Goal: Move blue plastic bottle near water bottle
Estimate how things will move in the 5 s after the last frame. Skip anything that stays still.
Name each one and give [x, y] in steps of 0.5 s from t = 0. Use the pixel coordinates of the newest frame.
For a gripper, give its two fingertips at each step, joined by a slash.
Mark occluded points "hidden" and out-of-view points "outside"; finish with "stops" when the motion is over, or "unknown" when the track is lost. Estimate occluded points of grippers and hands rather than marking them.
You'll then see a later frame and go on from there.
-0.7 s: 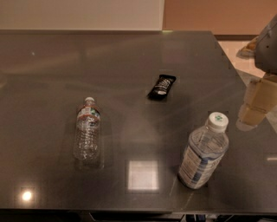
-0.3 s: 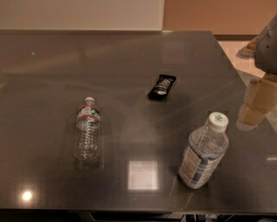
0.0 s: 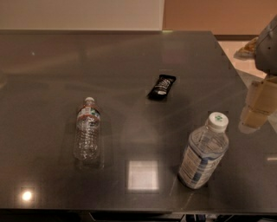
blue-label plastic bottle: [203, 153] [203, 153] [203, 153] [203, 153] [203, 153] [201, 150] [199, 148] [182, 133] [158, 121] [139, 119] [129, 119]
robot gripper: [235, 56]/[245, 131] [225, 66]/[254, 145] [214, 77]/[254, 158] [203, 89]/[248, 172] [191, 100]/[243, 185] [189, 113]/[224, 172] [187, 125]/[205, 160] [170, 111]/[186, 143] [147, 98]/[160, 130] [131, 93]/[139, 126] [122, 94]/[129, 127]

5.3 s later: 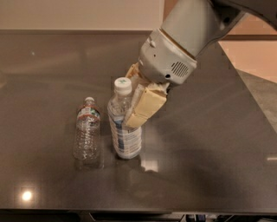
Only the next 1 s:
blue-label plastic bottle: [125, 121] [121, 121] [118, 120]
robot gripper: [117, 95]/[123, 127] [114, 96]/[119, 127] [112, 96]/[116, 126]

